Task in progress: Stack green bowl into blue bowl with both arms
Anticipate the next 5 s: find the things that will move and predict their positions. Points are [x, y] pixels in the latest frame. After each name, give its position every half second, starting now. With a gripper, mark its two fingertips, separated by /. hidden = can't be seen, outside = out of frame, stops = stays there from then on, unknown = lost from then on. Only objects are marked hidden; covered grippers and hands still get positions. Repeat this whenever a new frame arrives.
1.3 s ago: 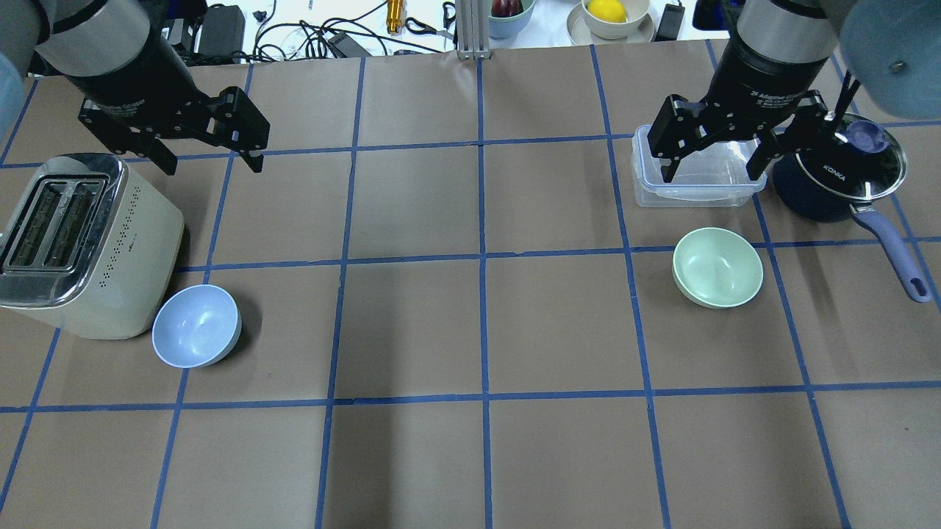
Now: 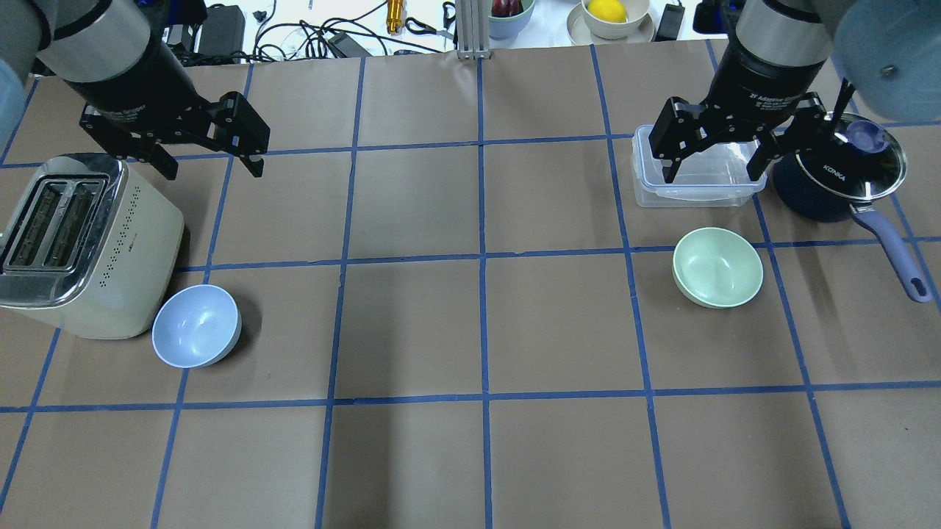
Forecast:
blue bowl: [196, 326] [196, 326] [196, 326] [196, 327] [197, 327] [201, 330] [254, 289] [375, 257] [441, 245] [465, 242] [464, 241]
green bowl: [718, 267] [718, 267] [718, 267] [716, 268] [712, 268] [709, 267] [713, 245] [729, 212] [735, 196] stops
robot's left gripper: [181, 179]/[259, 175] [182, 181]/[259, 176] [179, 252]/[245, 245] [207, 312]/[264, 307] [216, 334]/[265, 331] [242, 336]/[253, 335] [295, 294]/[298, 294] [422, 248]/[425, 248] [487, 237]/[490, 237] [493, 240]/[503, 239] [444, 206]/[494, 205]
robot's right gripper: [677, 173]/[753, 169] [743, 177]/[808, 176] [731, 236]/[787, 235] [718, 266]/[771, 265] [720, 278]/[755, 277] [738, 273]/[743, 273] [745, 252]/[748, 252] [761, 218]/[765, 218] [771, 201]/[774, 202] [763, 201]/[766, 202] [721, 195]/[725, 195]

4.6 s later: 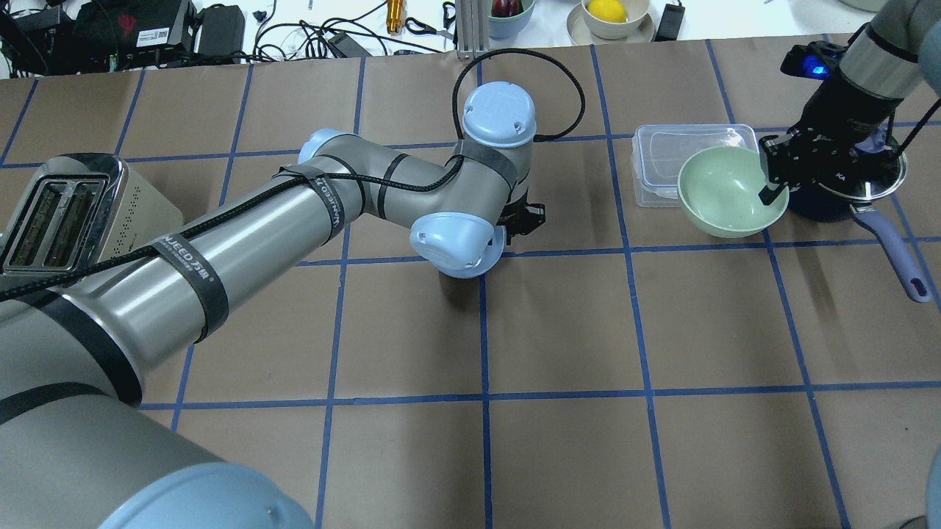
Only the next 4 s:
green bowl: [732, 191] [731, 191] [625, 189] [502, 186] [478, 199] [471, 215] [465, 231] stops
robot's left gripper: [492, 238]/[505, 238] [426, 199]/[481, 199] [281, 169]/[344, 171] [219, 173]/[286, 174] [199, 187]/[272, 187] [191, 165]/[266, 165] [192, 164]/[267, 164] [175, 167]/[252, 170] [176, 168]/[253, 170]
robot's right gripper: [762, 201]/[765, 201] [710, 194]/[714, 194] [611, 187]/[614, 187] [527, 197]/[530, 198] [501, 220]/[504, 221] [500, 228]/[503, 229] [488, 221]/[516, 225] [534, 176]/[590, 184] [656, 163]/[725, 169]

